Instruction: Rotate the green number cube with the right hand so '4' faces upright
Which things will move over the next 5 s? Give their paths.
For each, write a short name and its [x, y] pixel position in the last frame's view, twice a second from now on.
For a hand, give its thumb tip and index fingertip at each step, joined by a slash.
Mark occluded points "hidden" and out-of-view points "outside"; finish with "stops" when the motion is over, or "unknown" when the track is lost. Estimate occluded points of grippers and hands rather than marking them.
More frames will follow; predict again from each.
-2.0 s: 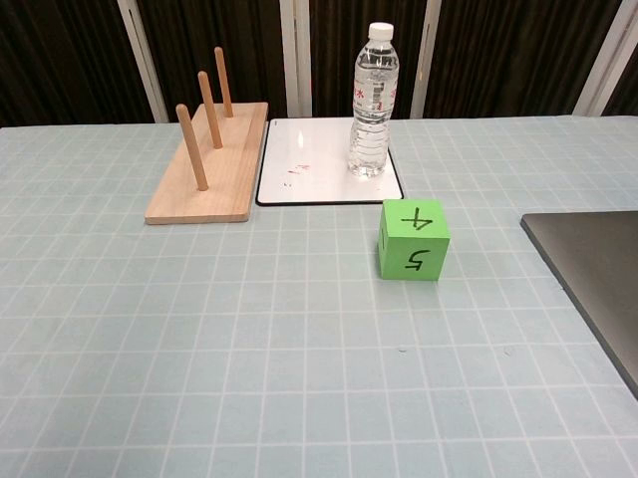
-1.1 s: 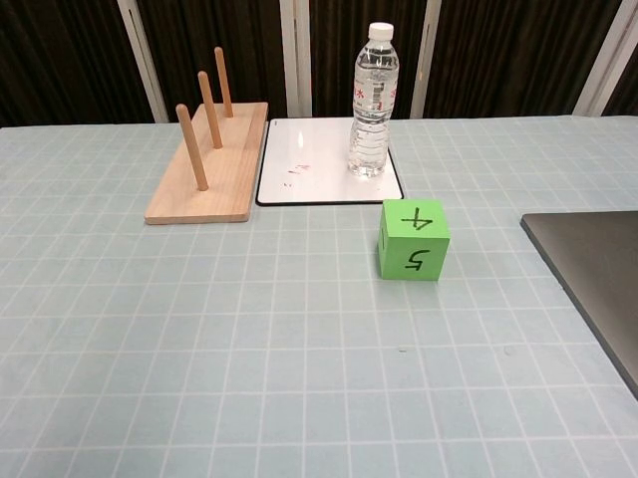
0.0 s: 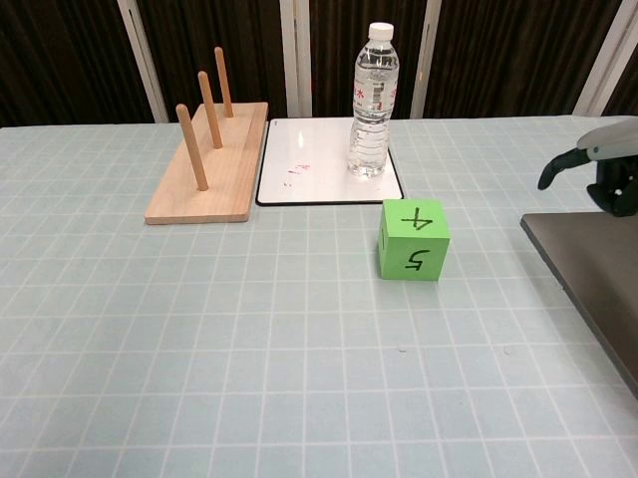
green number cube: [412, 240] [412, 240] [412, 240] [412, 240] [410, 239] [397, 237] [367, 247] [339, 249] [323, 248] stops
right robot hand: [636, 201]/[541, 187] [610, 225]/[499, 221] [576, 227]/[471, 225] [551, 226]/[450, 223] [531, 225]/[438, 218] [508, 225]/[418, 212] [466, 233]/[379, 217] [436, 230]/[347, 216] [417, 224]/[330, 213] [403, 206]/[318, 200] [410, 196]/[318, 190]

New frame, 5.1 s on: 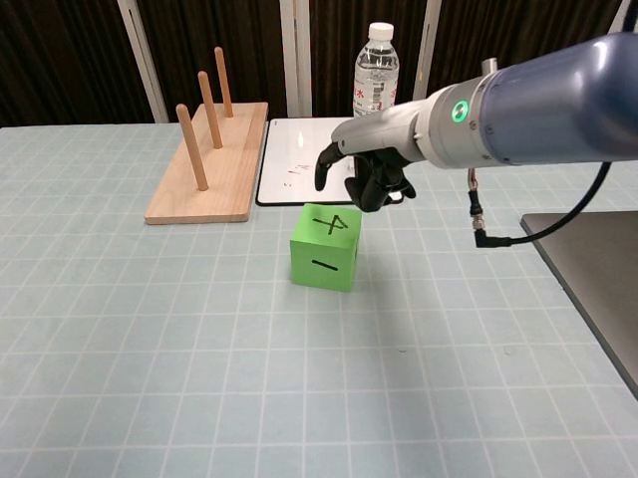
green number cube: [326, 247] [326, 247] [326, 247] [326, 247] [326, 247] [325, 246] [322, 244] [314, 239] [284, 242] [265, 248] [259, 250]
right robot hand: [413, 195]/[319, 188] [475, 200]/[367, 192] [504, 218]/[394, 212] [496, 199]/[395, 214] [481, 206]/[383, 218] [467, 213]/[368, 218] [453, 216]/[357, 219] [431, 215]/[341, 213] [387, 215]/[299, 209] [352, 215]/[265, 209] [343, 211]/[255, 202]

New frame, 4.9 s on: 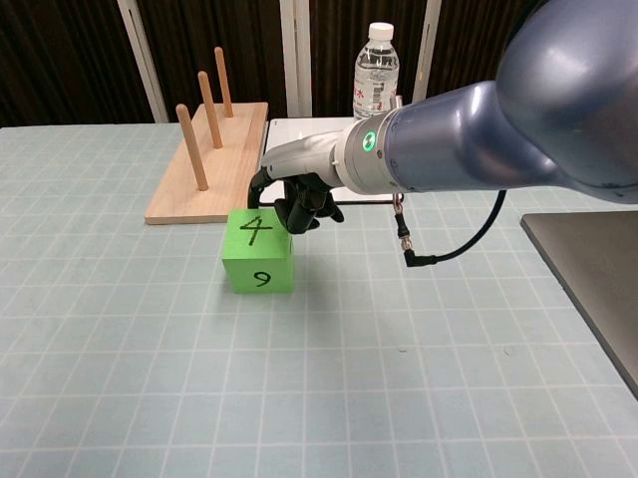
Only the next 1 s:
right robot hand: [341, 220]/[252, 213] [351, 175]/[264, 158] [490, 95]/[452, 48]

